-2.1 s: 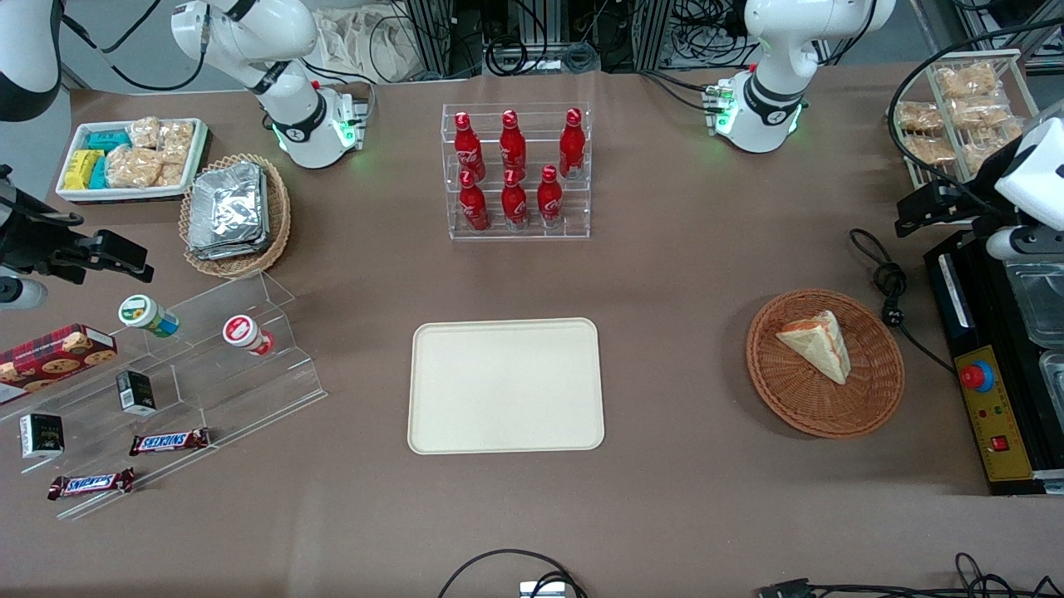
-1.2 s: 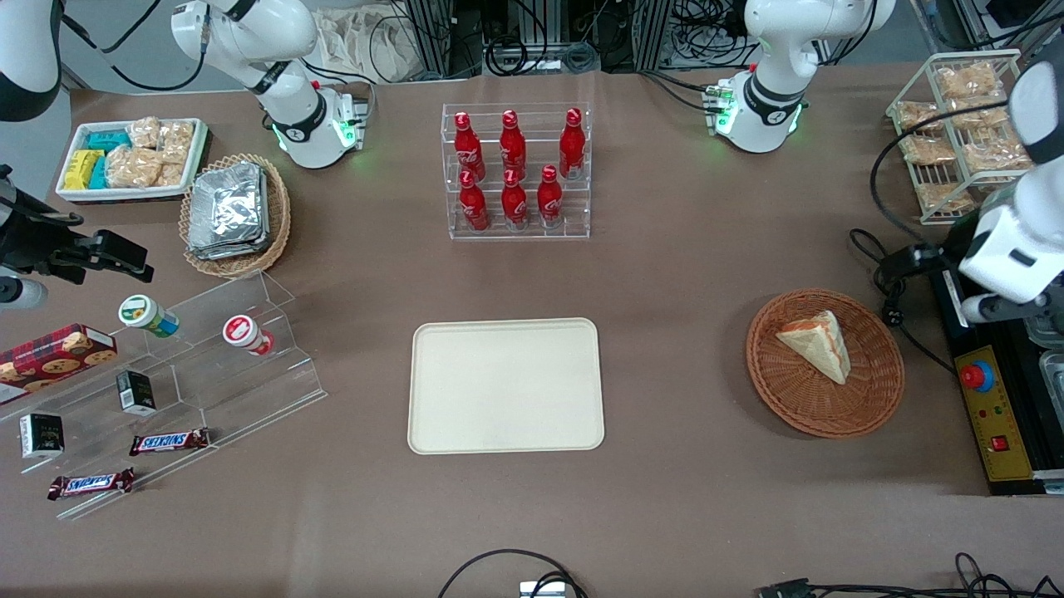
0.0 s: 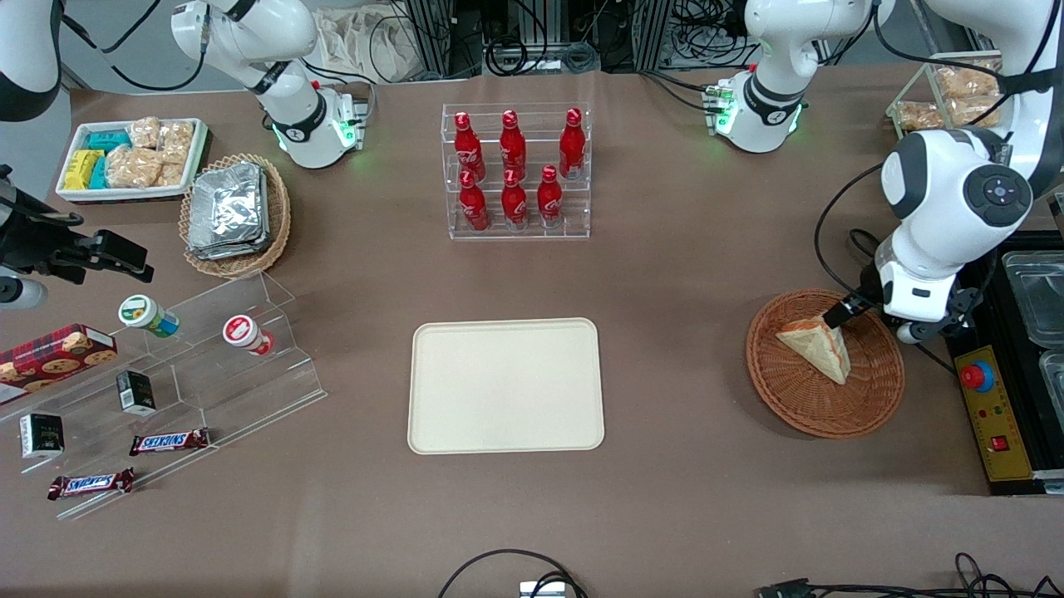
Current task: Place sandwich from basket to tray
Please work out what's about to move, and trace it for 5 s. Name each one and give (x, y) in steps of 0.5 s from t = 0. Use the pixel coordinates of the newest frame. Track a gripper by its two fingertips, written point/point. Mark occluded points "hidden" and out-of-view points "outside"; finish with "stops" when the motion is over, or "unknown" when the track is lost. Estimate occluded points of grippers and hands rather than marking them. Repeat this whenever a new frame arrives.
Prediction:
triangular sandwich: (818, 344) (818, 344) (818, 344) (818, 344) (823, 346) (829, 348) (831, 345) (814, 356) (779, 361) (740, 369) (670, 380)
gripper: (831, 324)/(869, 299) (824, 337)/(857, 308) (813, 344)/(841, 314) (807, 348)/(833, 319) (809, 346)/(822, 330) (819, 344)/(825, 337) (824, 334)/(831, 329) (809, 341)/(819, 337) (776, 344)/(786, 342) (739, 343)/(751, 342) (668, 354)/(679, 354)

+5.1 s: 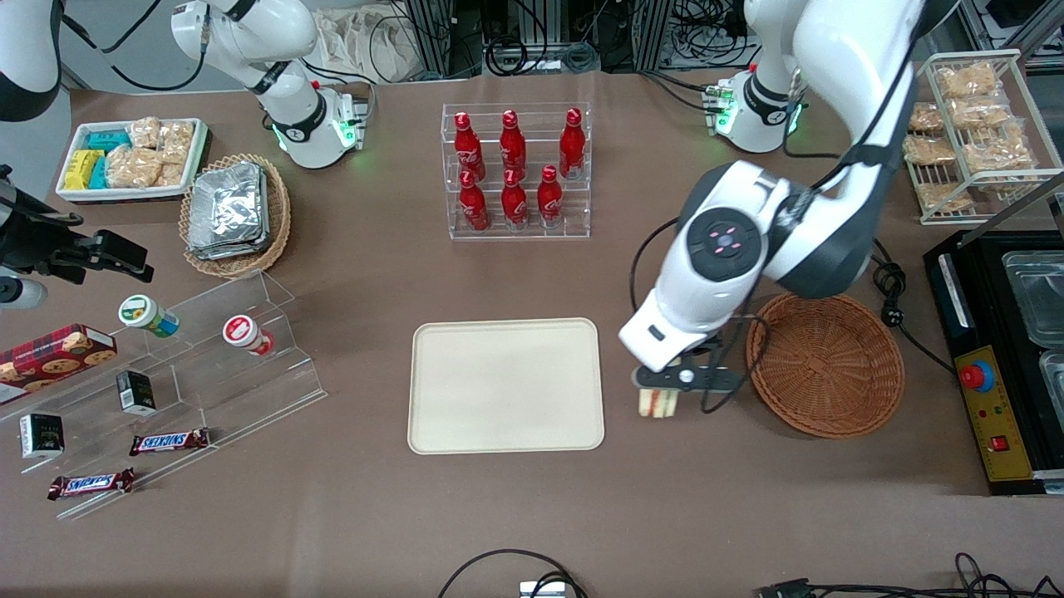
triangular sandwich: (658, 382) (602, 384) (574, 384) stops
gripper: (658, 354)/(669, 355) (595, 366)/(605, 367) (571, 369)/(580, 369) (564, 369)/(572, 369) (558, 370)/(577, 370) (541, 373)/(587, 370) (573, 392)/(623, 381) (662, 409)/(715, 386) (740, 374)/(801, 354) (796, 346)/(862, 334) (871, 274)/(945, 273)

